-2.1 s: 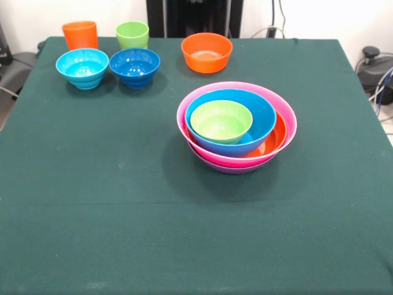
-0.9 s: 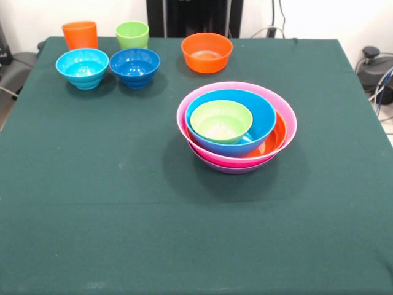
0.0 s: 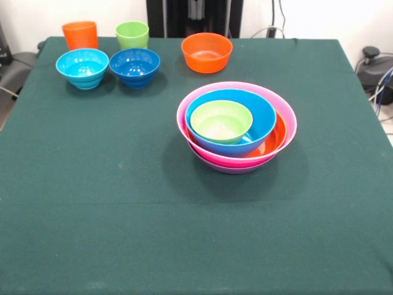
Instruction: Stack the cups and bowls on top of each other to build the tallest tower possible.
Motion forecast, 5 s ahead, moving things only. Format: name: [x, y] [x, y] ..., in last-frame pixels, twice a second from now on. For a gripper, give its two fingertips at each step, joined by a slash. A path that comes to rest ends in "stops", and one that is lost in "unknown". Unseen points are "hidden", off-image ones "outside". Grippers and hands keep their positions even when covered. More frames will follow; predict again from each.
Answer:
gripper: [200, 20]/[200, 20] [203, 23]/[203, 23] [202, 24]/[202, 24] [198, 23]/[198, 23] [197, 23]/[197, 23] [192, 24]/[192, 24] [199, 23]/[180, 24] [205, 21]/[186, 21] [223, 23]/[204, 24] [225, 25]/[207, 28] [228, 26]/[210, 29]

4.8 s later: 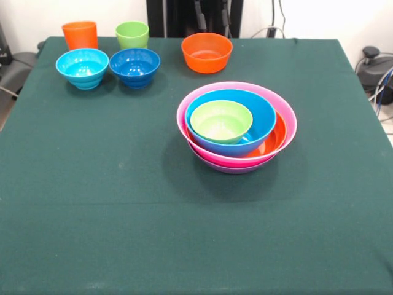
gripper: [226, 26]/[208, 29] [229, 26]/[211, 29] [233, 22]/[215, 24] [229, 21]/[211, 22] [217, 19]/[198, 19] [204, 9]/[186, 7] outside [208, 27]/[189, 26] [211, 39]/[193, 39] stops

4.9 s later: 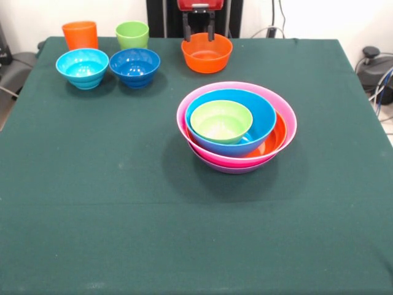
small translucent orange bowl: [207, 53] [207, 53] [207, 53] [207, 53] [207, 53] [207, 53] [207, 53] [209, 53] [211, 54] [210, 55] [207, 41]
gripper: [210, 40]/[192, 41] [205, 38]/[187, 39] [196, 35]/[178, 35] [199, 41]/[182, 42] [196, 53]/[178, 54] [196, 57]/[179, 58] [198, 55]/[180, 57] [198, 55]/[181, 56] [188, 54]/[188, 54] [188, 54]/[188, 54] [185, 38]/[185, 38]

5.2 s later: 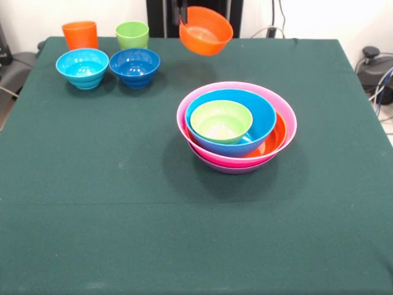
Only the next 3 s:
small translucent orange bowl: [206, 31] [206, 22] [214, 18] [216, 9] [211, 23] [206, 34] [202, 31]
gripper: [183, 24]/[183, 24] [180, 14]/[180, 14] [193, 9]/[193, 9] outside [188, 13]/[188, 13] [181, 31]/[181, 31] [177, 22]/[177, 22]

